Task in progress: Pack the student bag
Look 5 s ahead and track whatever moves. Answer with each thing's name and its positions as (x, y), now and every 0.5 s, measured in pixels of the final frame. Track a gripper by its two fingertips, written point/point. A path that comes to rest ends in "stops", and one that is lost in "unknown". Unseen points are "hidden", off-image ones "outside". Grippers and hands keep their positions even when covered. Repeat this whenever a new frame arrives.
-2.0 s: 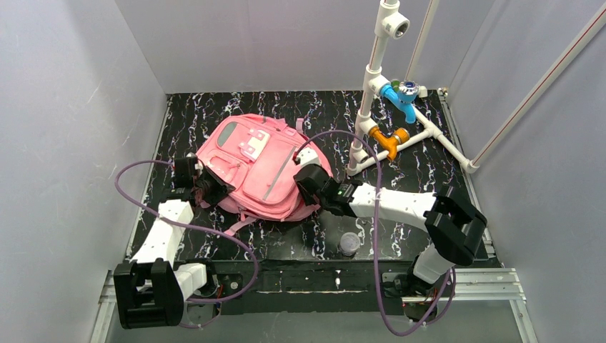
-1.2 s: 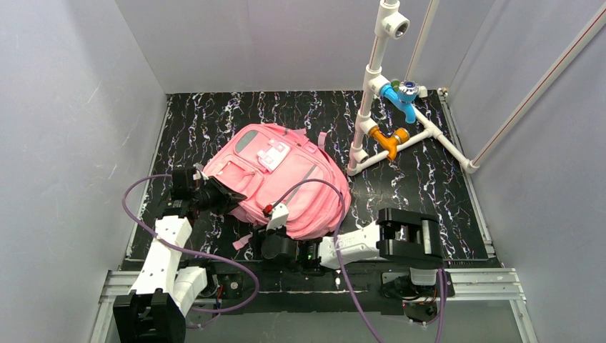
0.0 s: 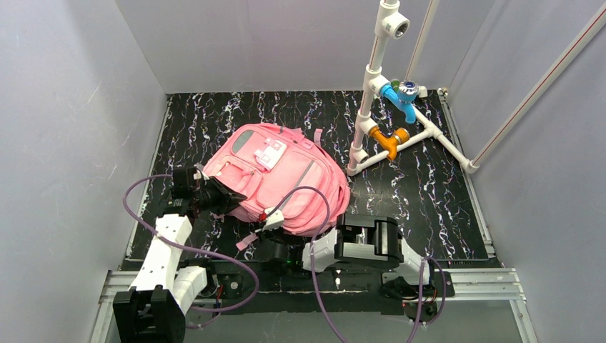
robot's left gripper: (244, 201)/(246, 198) (243, 200)/(245, 197) (243, 199)/(246, 196) (242, 196)/(244, 193) (242, 196)/(244, 193) (241, 197)/(243, 194) (238, 200)/(240, 197) (234, 212)/(249, 191) (242, 226)/(246, 218) (243, 235)/(247, 218) (231, 213)/(232, 211)
robot's right gripper: (261, 221)/(261, 221) (264, 229)/(264, 229) (250, 232)/(259, 227) (247, 220)/(255, 217) (251, 214)/(251, 214) (252, 221)/(252, 221) (264, 233)/(264, 233) (272, 241)/(272, 241) (270, 244)/(270, 244) (270, 244)/(270, 244) (284, 249)/(284, 249)

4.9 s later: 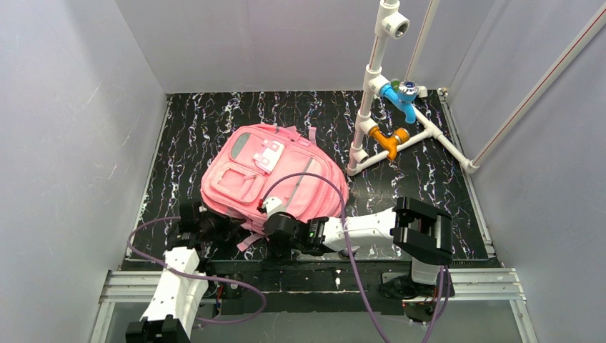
pink backpack: (276, 178) (275, 178) (273, 179) (271, 179) (266, 177) (258, 177) (258, 179) (258, 179) (257, 180) (256, 185) (254, 191)
robot's left gripper: (243, 222)/(243, 220) (221, 205)/(222, 203) (231, 210)/(243, 203) (246, 216)/(261, 202) (255, 220)/(256, 218) (214, 213)/(226, 203) (243, 198)/(263, 202) (286, 220)/(297, 234) (282, 218)/(284, 220) (254, 222)/(256, 224) (247, 226)/(249, 227)
robot's right gripper: (271, 245)/(271, 245) (301, 248)/(301, 248) (293, 247)/(293, 247) (300, 240)/(300, 240) (304, 242)/(304, 242) (315, 222)/(315, 222) (314, 226)/(314, 226) (312, 227)/(312, 227) (314, 214)/(314, 214) (326, 196)/(326, 196) (317, 191)/(318, 190)

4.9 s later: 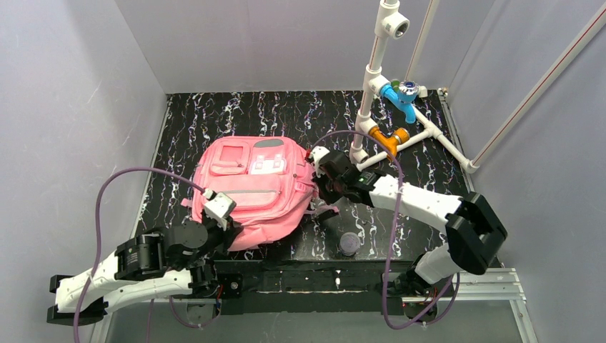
pink backpack: (254, 191) (255, 190) (256, 189) (255, 191) (255, 191) (255, 191) (254, 192) (256, 194) (258, 195) (260, 183) (260, 165)
robot's left gripper: (242, 224)/(244, 225) (268, 232)/(270, 233) (273, 232)/(275, 234) (270, 234)/(273, 235) (246, 213)/(271, 217) (241, 211)/(268, 211) (236, 212)/(264, 211) (222, 205)/(249, 199) (241, 209)/(257, 202) (239, 198)/(259, 186) (237, 211)/(246, 206)
robot's right gripper: (323, 194)/(323, 194) (323, 188)/(331, 184) (301, 197)/(310, 180) (293, 202)/(292, 179) (293, 206)/(287, 184) (296, 210)/(293, 195) (294, 210)/(293, 205) (292, 218)/(291, 215) (285, 232)/(285, 232) (295, 207)/(295, 207) (311, 175)/(311, 175)

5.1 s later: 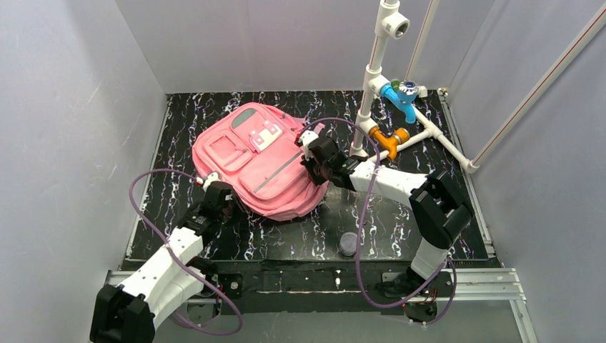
pink backpack: (260, 162) (262, 163) (266, 162) (269, 163) (275, 167) stops
robot's left gripper: (242, 212)/(248, 208) (260, 212)/(263, 211) (228, 200)/(244, 189) (247, 187)/(250, 185) (246, 190)/(248, 187) (248, 202)/(257, 195) (266, 198)/(283, 195) (294, 180)/(315, 191) (295, 177)/(307, 187) (292, 173)/(296, 175) (291, 176)/(309, 188)
robot's right gripper: (310, 176)/(310, 176) (276, 208)/(276, 208) (294, 198)/(294, 198) (294, 203)/(294, 203) (265, 210)/(267, 209) (292, 221)/(312, 206) (350, 238)/(376, 234) (337, 248)/(362, 241) (345, 250)/(362, 245) (344, 243)/(361, 237) (341, 238)/(357, 230)

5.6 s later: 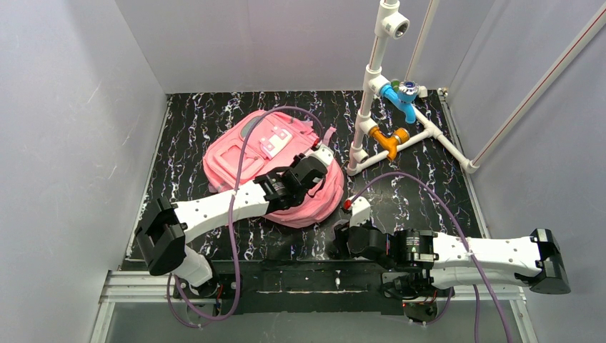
pink backpack: (274, 169) (272, 172) (271, 178) stops
robot's left gripper: (291, 171)/(295, 174) (281, 168)/(283, 170) (279, 174)/(281, 175) (280, 176)/(282, 177) (280, 177)/(282, 178) (285, 181)/(288, 181) (261, 183)/(285, 191) (240, 205)/(265, 210) (253, 205)/(270, 211) (249, 216)/(272, 223) (260, 219)/(262, 219)
robot's right gripper: (335, 241)/(350, 232) (303, 213)/(319, 202) (289, 195)/(302, 184) (285, 193)/(303, 177) (283, 185)/(285, 183) (295, 194)/(308, 186) (299, 227)/(311, 218) (282, 209)/(299, 206) (286, 197)/(299, 199) (286, 195)/(297, 196) (293, 208)/(305, 206)

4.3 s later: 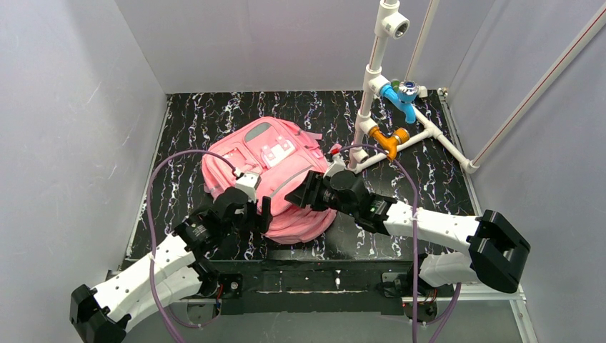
robot's left gripper: (250, 209)/(272, 216) (255, 219)/(267, 223) (261, 219)/(263, 219) (240, 209)/(264, 213) (223, 194)/(245, 183) (211, 190)/(238, 175) (207, 194)/(234, 179) (224, 203)/(247, 189) (243, 211)/(252, 203) (242, 204)/(243, 203) (228, 201)/(230, 198)
robot's right gripper: (286, 196)/(298, 197) (287, 195)/(297, 196) (303, 217)/(316, 212) (308, 221)/(323, 216) (260, 225)/(274, 220) (244, 217)/(258, 214) (252, 215)/(264, 213) (269, 213)/(269, 213) (267, 215)/(267, 215) (285, 223)/(285, 223) (295, 213)/(295, 213)

